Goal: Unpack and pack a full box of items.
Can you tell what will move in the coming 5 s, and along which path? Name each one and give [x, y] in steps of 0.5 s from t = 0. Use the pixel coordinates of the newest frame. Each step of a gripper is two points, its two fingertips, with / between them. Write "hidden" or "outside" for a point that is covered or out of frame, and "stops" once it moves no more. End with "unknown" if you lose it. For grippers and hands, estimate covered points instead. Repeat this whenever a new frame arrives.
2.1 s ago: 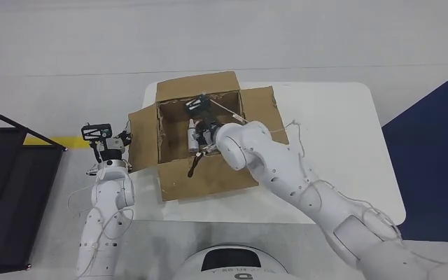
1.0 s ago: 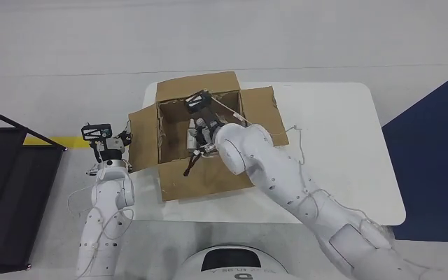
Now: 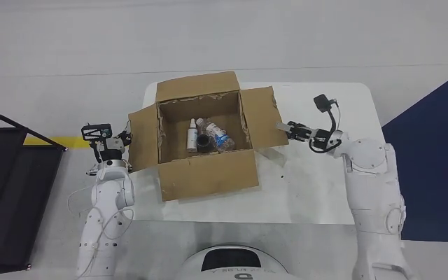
robot's left gripper: [84, 126]/[131, 121] [84, 126]/[131, 121] [84, 126]/[131, 121] [68, 144]/[115, 139] [89, 140]/[132, 144] [84, 120]/[135, 126] [132, 104]/[174, 124] [114, 98]/[164, 113] [103, 109]/[152, 119] [109, 106]/[156, 118] [113, 105]/[159, 118]
robot's right gripper: [276, 124]/[286, 128] [275, 125]/[278, 124] [224, 141]/[234, 134] [206, 138]/[221, 130] [212, 130]/[232, 124] [213, 133]/[243, 125] [246, 121]/[271, 116] [256, 128]/[280, 121] [256, 128]/[280, 121] [256, 129]/[280, 122] [237, 170]/[260, 156]

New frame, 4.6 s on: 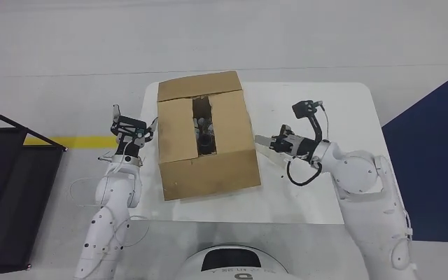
robot's left gripper: [111, 106]/[158, 118] [113, 105]/[159, 118] [113, 105]/[159, 118] [101, 105]/[151, 114] [111, 108]/[159, 121] [77, 107]/[129, 110] [105, 93]/[148, 106] [106, 77]/[151, 88] [119, 90]/[163, 107] [98, 95]/[142, 102] [120, 82]/[159, 94]
robot's right gripper: [253, 138]/[278, 130] [238, 166]/[257, 156] [247, 160]/[251, 161] [241, 134]/[244, 148] [236, 120]/[243, 135] [234, 121]/[242, 134] [233, 124]/[243, 135] [238, 128]/[246, 139] [239, 122]/[244, 133] [235, 121]/[242, 131] [247, 121]/[253, 132]

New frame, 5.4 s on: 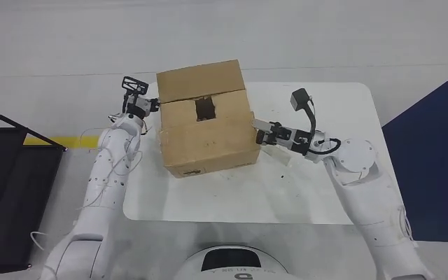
brown cardboard box: [209, 126] [219, 136] stops
clear packing tape strip: [276, 154] [286, 157] stops
robot's left gripper: [128, 80]/[167, 95] [135, 75]/[175, 94] [145, 82]/[182, 107] [139, 83]/[179, 109] [158, 92]/[194, 126] [162, 101]/[192, 133] [168, 99]/[200, 134] [173, 93]/[203, 125] stops
robot's right gripper: [251, 121]/[255, 132] [253, 122]/[255, 132] [255, 124]/[256, 133] [249, 99]/[250, 115] [237, 99]/[245, 116] [249, 100]/[254, 112] [262, 100]/[265, 111] [262, 100]/[265, 111] [262, 100]/[266, 110] [265, 99]/[275, 103] [283, 111]/[304, 115]

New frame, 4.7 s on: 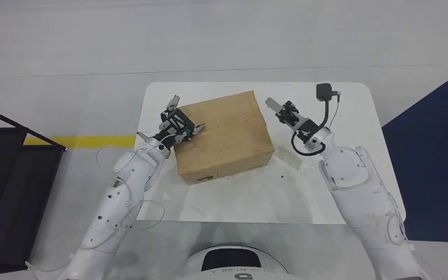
clear packing tape strip: [288, 157] [288, 157] [285, 155] [268, 127] [266, 125] [268, 131] [265, 121] [262, 111] [262, 107] [236, 115] [223, 117]
robot's left gripper: [173, 94]/[204, 125] [173, 94]/[204, 125] [173, 94]/[204, 125] [173, 94]/[204, 125] [173, 94]/[204, 125] [173, 94]/[204, 125] [173, 94]/[204, 125] [173, 94]/[204, 125] [173, 94]/[204, 125] [173, 94]/[204, 125] [117, 107]/[160, 124]
robot's right gripper: [266, 99]/[281, 105] [283, 122]/[310, 123] [261, 139]/[290, 130] [258, 111]/[285, 108] [262, 101]/[293, 100] [268, 137]/[297, 128] [257, 120]/[285, 116] [255, 104]/[280, 104] [257, 98]/[294, 102] [223, 107]/[265, 105] [222, 106]/[263, 105]

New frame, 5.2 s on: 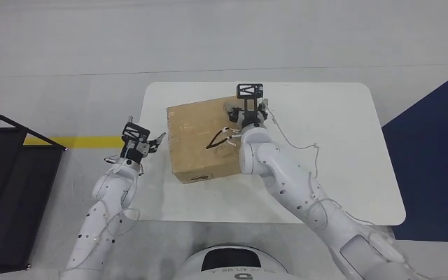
brown cardboard box: [218, 138] [235, 136] [252, 134] [258, 134] stops
clear packing tape strip: [218, 118] [233, 119] [248, 120] [253, 120] stops
robot's left gripper: [126, 117]/[165, 134] [156, 100]/[191, 123] [180, 90]/[210, 118] [177, 90]/[208, 116] [152, 96]/[189, 117] [152, 93]/[191, 114] [148, 100]/[184, 110] [165, 111]/[180, 105] [194, 125]/[194, 107] [206, 121]/[208, 113] [208, 119]/[208, 119]
robot's right gripper: [223, 104]/[265, 103] [227, 104]/[268, 104] [233, 104]/[274, 104] [225, 108]/[265, 105] [233, 98]/[274, 100] [245, 98]/[283, 102] [275, 107]/[298, 110] stops

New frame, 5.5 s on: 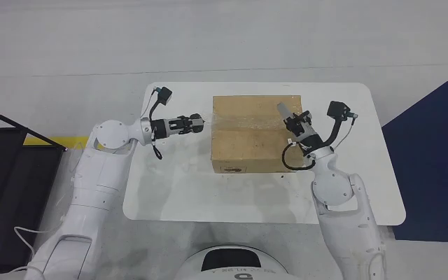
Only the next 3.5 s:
robot's right gripper: [278, 103]/[299, 112] [288, 101]/[301, 115] [285, 102]/[297, 118] [275, 106]/[288, 123] [254, 107]/[270, 123] [231, 108]/[250, 123] [212, 110]/[233, 123] [200, 110]/[223, 123]

